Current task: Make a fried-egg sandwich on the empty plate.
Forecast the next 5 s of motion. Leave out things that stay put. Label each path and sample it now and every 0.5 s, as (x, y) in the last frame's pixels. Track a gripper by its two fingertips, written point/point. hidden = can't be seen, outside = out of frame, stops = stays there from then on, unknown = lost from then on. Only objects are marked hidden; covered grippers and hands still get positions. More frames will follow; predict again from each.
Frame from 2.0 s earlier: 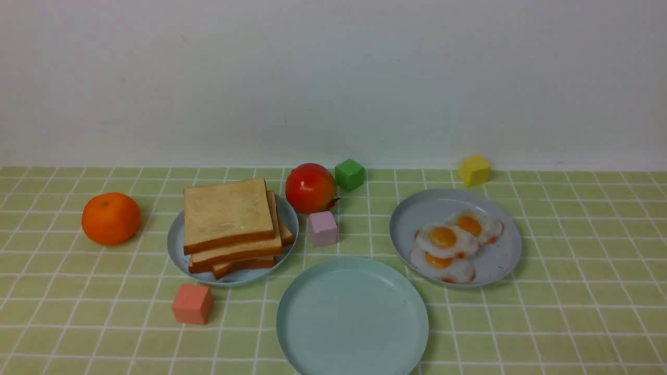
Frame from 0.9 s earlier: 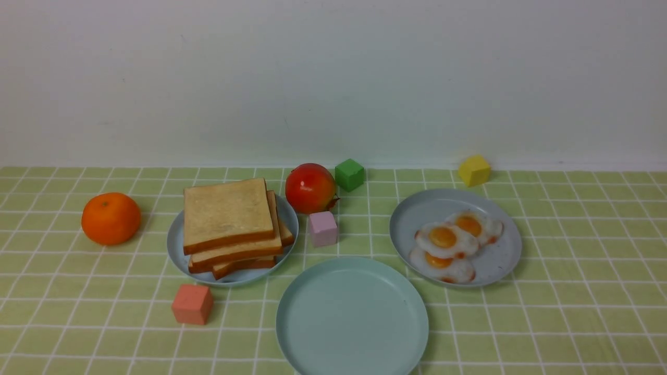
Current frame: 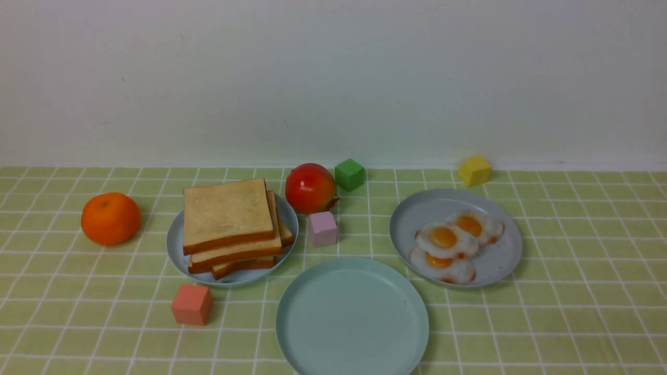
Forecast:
slice of toast: (228, 216) (228, 216) (228, 216) (228, 216) (228, 216) (248, 208) (306, 239) (352, 311) (354, 321) stops
robot's left gripper: outside outside (66, 256)/(91, 243) (150, 223)/(168, 212) (178, 236)/(196, 226) (182, 217)/(184, 215) (285, 280)/(288, 279) (310, 333)/(313, 332) (300, 340)/(328, 327) (284, 234)/(311, 234) (297, 201)/(297, 201)
robot's right gripper: outside outside (640, 210)/(666, 215) (566, 273)/(589, 273) (558, 273)/(580, 273) (564, 286)/(587, 286) (567, 274)/(590, 273) (575, 271)/(598, 270) (557, 206)/(584, 208) (499, 206)/(526, 216) (478, 220)/(498, 235)

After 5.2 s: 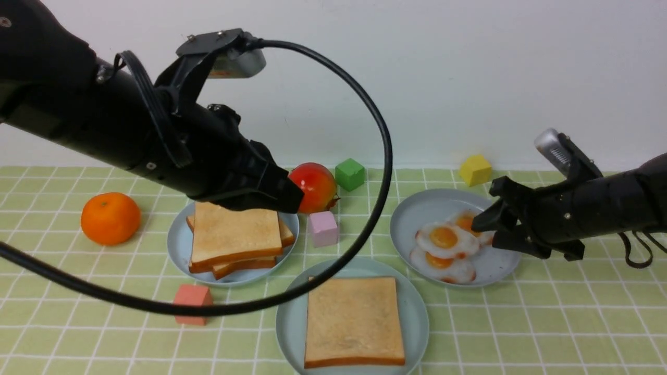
fried egg: (446, 241) (446, 241) (443, 232) (410, 228) (344, 264) (347, 307) stops
slice of toast: (236, 231) (236, 231) (236, 231) (236, 231) (236, 231) (236, 231) (236, 231) (236, 231) (236, 231) (238, 234) (260, 239)
robot's left gripper: (296, 201)/(296, 201) (295, 201)/(295, 201) (273, 210)/(273, 210) (172, 226)/(172, 226) (144, 317)/(144, 317) (143, 318)/(145, 318) (190, 243)/(192, 243) (190, 222)/(192, 221) (175, 229)/(195, 220) (198, 244)/(200, 243) (205, 226)/(206, 225)
robot's right gripper: (473, 225)/(492, 240) (465, 237)/(481, 254) (467, 239)/(470, 243) (462, 181)/(466, 185) (357, 247)/(361, 250) (366, 272)/(382, 276) (429, 221)/(472, 212) (422, 292)/(462, 256) (418, 258)/(419, 258) (411, 257)/(411, 257) (430, 234)/(430, 234)

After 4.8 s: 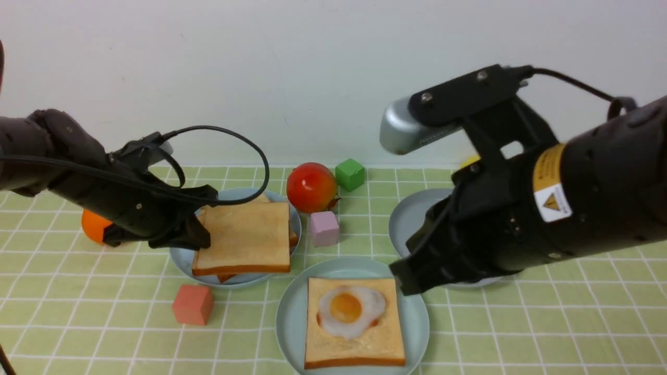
slice of toast: (243, 239) (294, 240) (359, 294) (359, 304) stops
robot's left gripper: (205, 240)/(206, 240) (249, 242)/(249, 241) (316, 308)/(318, 307) (281, 316)/(305, 301) (240, 256)/(255, 249) outside outside outside outside outside outside
robot's right gripper: (418, 248)/(418, 248) (449, 218)/(449, 217) (454, 214)/(455, 213) (485, 188)/(487, 187) (632, 292)/(635, 288) outside outside outside stops

